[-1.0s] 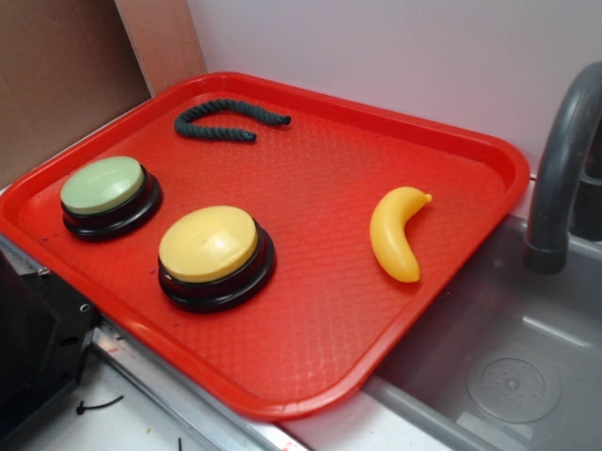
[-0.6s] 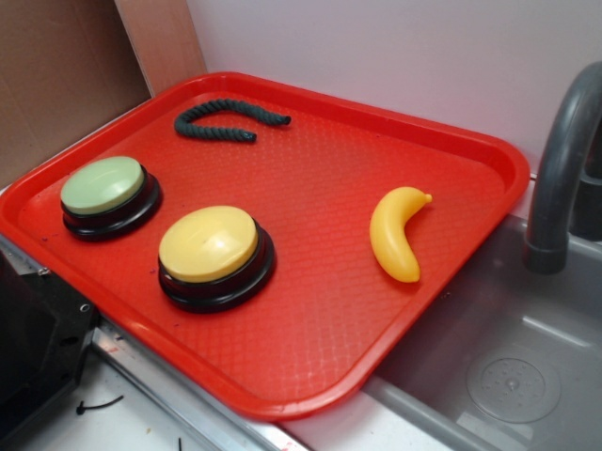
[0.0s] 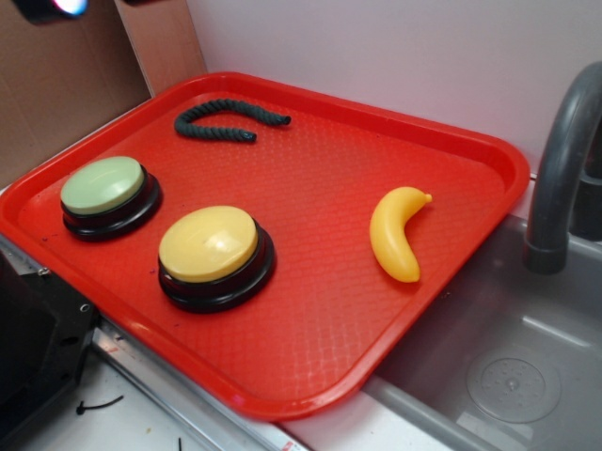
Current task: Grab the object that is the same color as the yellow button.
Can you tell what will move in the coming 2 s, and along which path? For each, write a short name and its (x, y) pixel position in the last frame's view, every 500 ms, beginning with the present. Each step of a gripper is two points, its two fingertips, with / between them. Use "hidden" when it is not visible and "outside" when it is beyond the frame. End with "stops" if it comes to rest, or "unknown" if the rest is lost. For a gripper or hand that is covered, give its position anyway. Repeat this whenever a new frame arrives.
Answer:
robot's right gripper: (85, 21)/(164, 3) (244, 102)/(334, 72) (342, 197)/(431, 182) (358, 245)/(441, 238) (364, 232)/(417, 231)

